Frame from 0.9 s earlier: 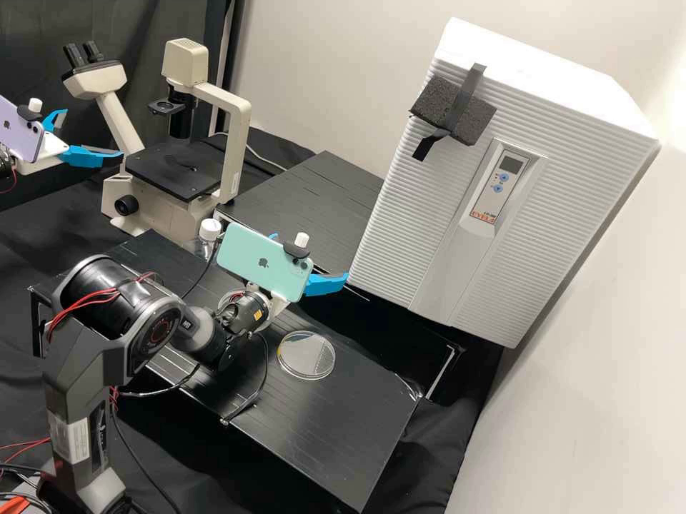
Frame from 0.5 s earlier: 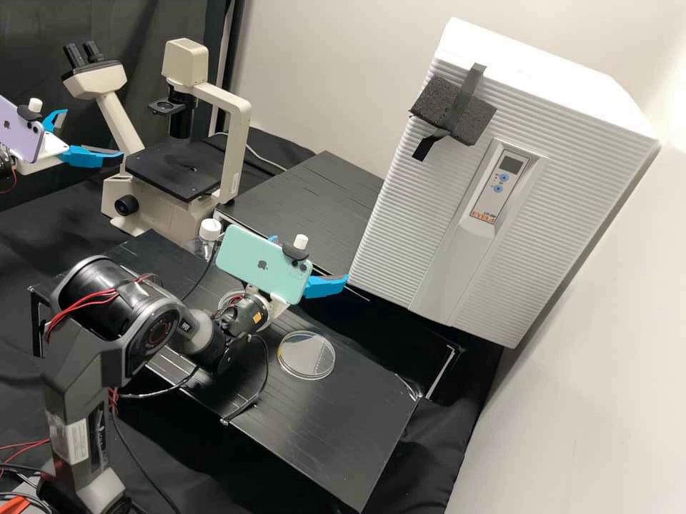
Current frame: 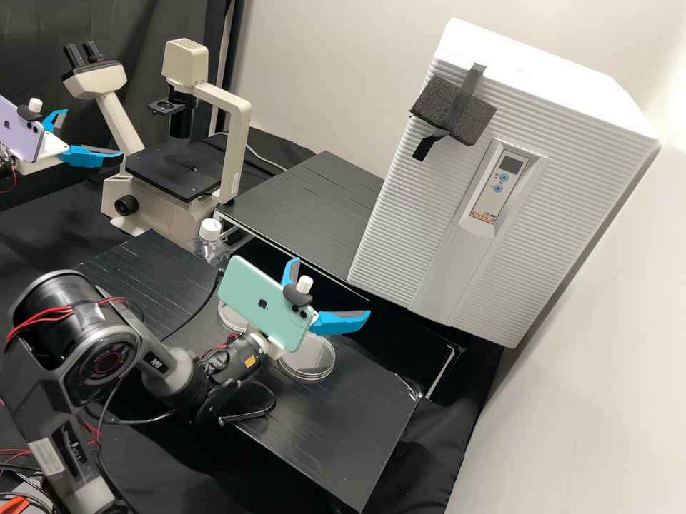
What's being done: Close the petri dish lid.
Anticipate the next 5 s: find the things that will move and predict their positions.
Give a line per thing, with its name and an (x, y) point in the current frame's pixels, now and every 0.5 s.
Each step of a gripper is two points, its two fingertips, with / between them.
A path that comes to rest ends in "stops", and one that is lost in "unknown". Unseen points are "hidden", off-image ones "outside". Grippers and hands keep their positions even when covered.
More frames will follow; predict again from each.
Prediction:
robot's right gripper: (362, 322)/(293, 268) (350, 360)/(283, 304) (341, 364)/(273, 308) (343, 368)/(275, 310) (342, 367)/(274, 306) (351, 386)/(287, 321) (348, 383)/(281, 321) (347, 383)/(280, 325) (342, 374)/(292, 332) stops

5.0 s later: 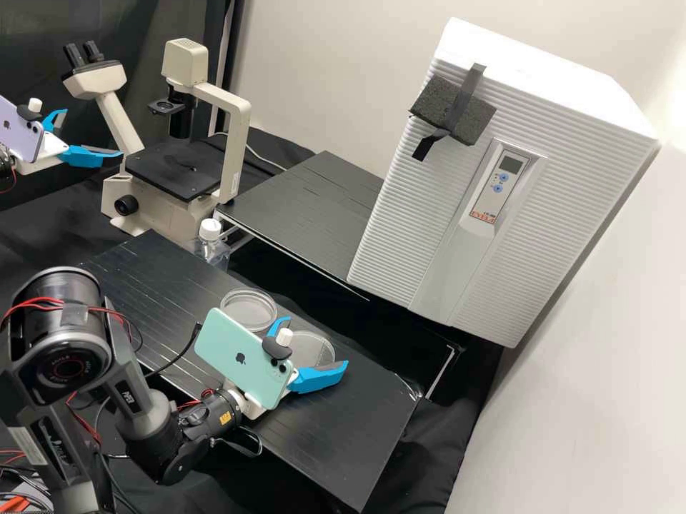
clear petri dish lid: (307, 353) (307, 352) (287, 307) (250, 283) (237, 289) (242, 300) (248, 304) (252, 305) (255, 306) stops
robot's right gripper: (341, 372)/(291, 331) (341, 370)/(290, 328) (331, 335)/(277, 290) (279, 282)/(218, 257) (267, 284)/(207, 267) (277, 301)/(219, 281) (283, 306)/(226, 284) (286, 314)/(230, 288) (291, 313)/(234, 289) (294, 316)/(235, 292) (300, 324)/(220, 294)

